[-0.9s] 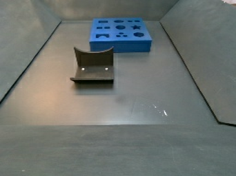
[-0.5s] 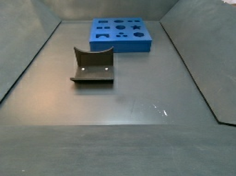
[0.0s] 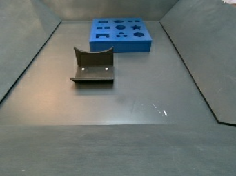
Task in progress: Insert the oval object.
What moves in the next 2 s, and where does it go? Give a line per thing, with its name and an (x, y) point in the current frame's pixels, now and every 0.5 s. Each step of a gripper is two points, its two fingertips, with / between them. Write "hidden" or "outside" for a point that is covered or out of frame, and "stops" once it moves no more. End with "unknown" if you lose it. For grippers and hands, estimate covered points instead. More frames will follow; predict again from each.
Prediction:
light blue oval peg: hidden (118, 0) (120, 6) (119, 12) (119, 18)
robot gripper: outside outside (114, 4)/(127, 4) (113, 10)/(126, 10) (112, 16)/(125, 16)

